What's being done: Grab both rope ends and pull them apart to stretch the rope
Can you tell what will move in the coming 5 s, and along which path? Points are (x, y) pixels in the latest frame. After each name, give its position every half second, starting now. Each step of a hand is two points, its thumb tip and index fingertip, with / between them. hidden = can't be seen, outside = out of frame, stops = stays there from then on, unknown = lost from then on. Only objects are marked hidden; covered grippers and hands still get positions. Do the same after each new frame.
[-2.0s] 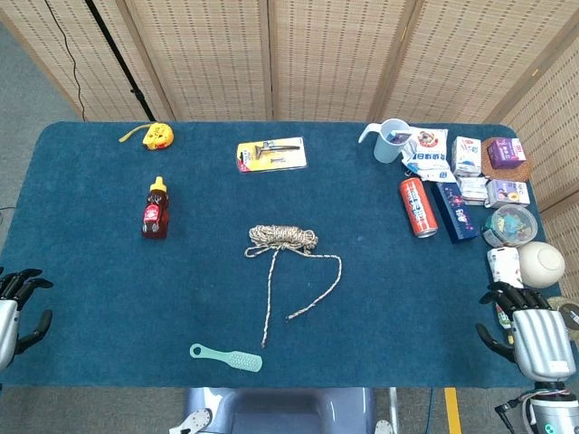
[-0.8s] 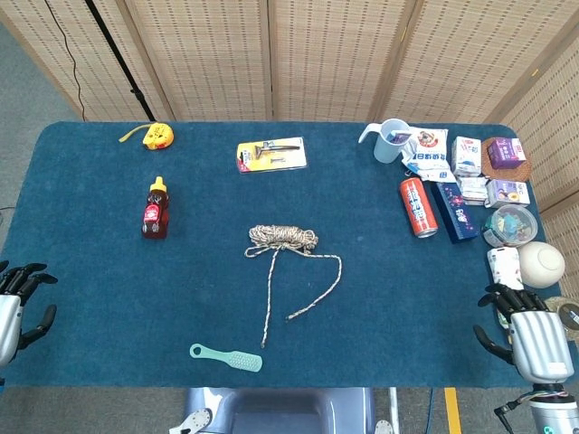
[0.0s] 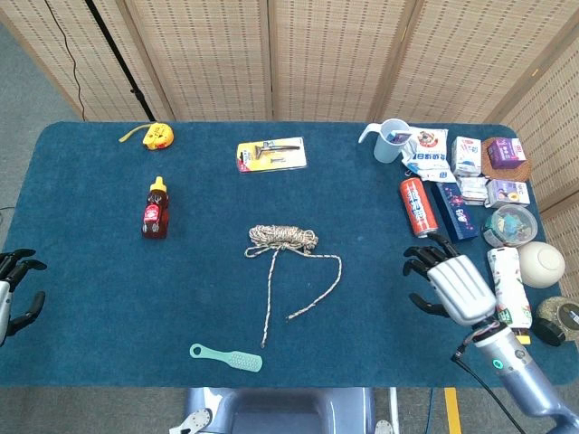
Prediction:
left robot hand: (42, 293)/(46, 267) (53, 284)/(59, 259) (51, 284)/(56, 259) (45, 285)/(50, 259) (43, 285)/(48, 259) (42, 285)/(47, 259) (46, 283)/(51, 259) stops
right robot hand: (412, 296)/(404, 273) (366, 281)/(356, 262) (349, 281)/(339, 263) (339, 281)/(331, 271) (334, 285)/(327, 275) (332, 285)/(326, 276) (336, 283)/(330, 276) stops

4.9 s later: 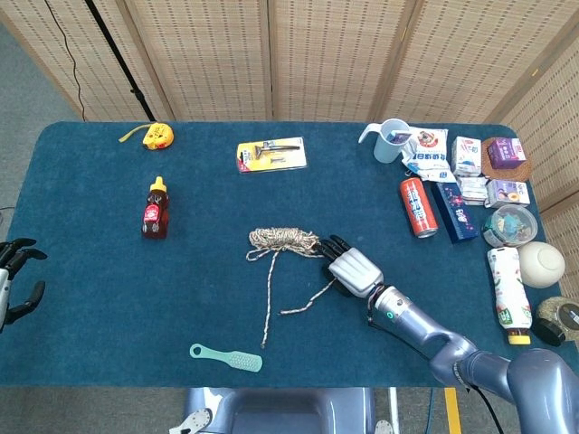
left robot hand: (42, 282)/(46, 257) (63, 278)/(71, 253) (137, 285)/(153, 266) (186, 291)/(196, 281) (223, 296)/(232, 291) (239, 299)/(248, 295) (259, 298)/(266, 294) (268, 300)/(275, 296) (271, 300)/(278, 295) stops
right robot hand: (335, 281)/(330, 276) (337, 279)/(332, 275) (337, 281)/(333, 276) (339, 282)/(335, 277) (342, 282)/(337, 277) (344, 280)/(341, 275) (348, 277)/(345, 273) (350, 276)/(347, 271) stops

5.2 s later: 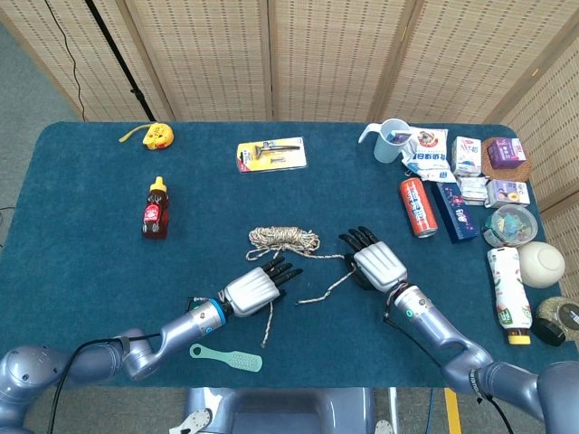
coiled beige rope: (287, 249) (287, 249) (287, 249) (287, 249) (286, 248) (284, 246) (280, 243) (273, 242) (263, 243) stops
left robot hand: (274, 300)/(280, 297) (273, 299)/(278, 296) (272, 299)/(277, 296) (270, 299)/(276, 295) (261, 294)/(267, 290) (231, 276)/(237, 271) (184, 252)/(188, 246) (134, 237)/(137, 230) (95, 226)/(97, 220) (102, 224)/(104, 218) (150, 229)/(156, 217)
right robot hand: (355, 273)/(351, 269) (354, 273)/(350, 269) (353, 273)/(349, 269) (354, 273)/(350, 269) (355, 272)/(352, 267) (361, 270)/(358, 264) (377, 263)/(373, 258) (404, 254)/(401, 248) (432, 249)/(429, 243) (427, 249)/(424, 243) (386, 256)/(379, 245)

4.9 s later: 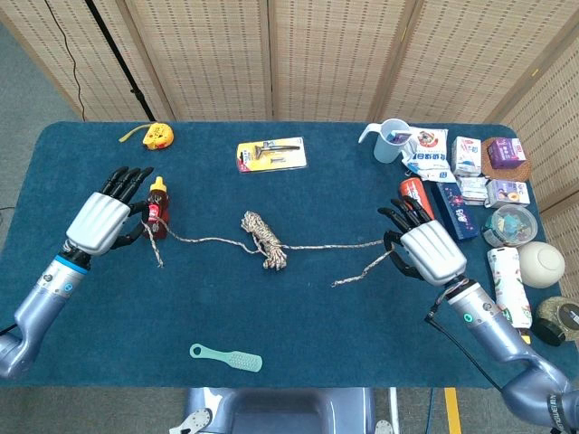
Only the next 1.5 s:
left robot hand: (143, 225)/(146, 219) (178, 247)/(197, 212) (147, 254)/(160, 196) (86, 274)/(94, 224)
right robot hand: (392, 254)/(388, 248) (362, 262)/(342, 235) (383, 269)/(370, 212) (444, 270)/(439, 225)

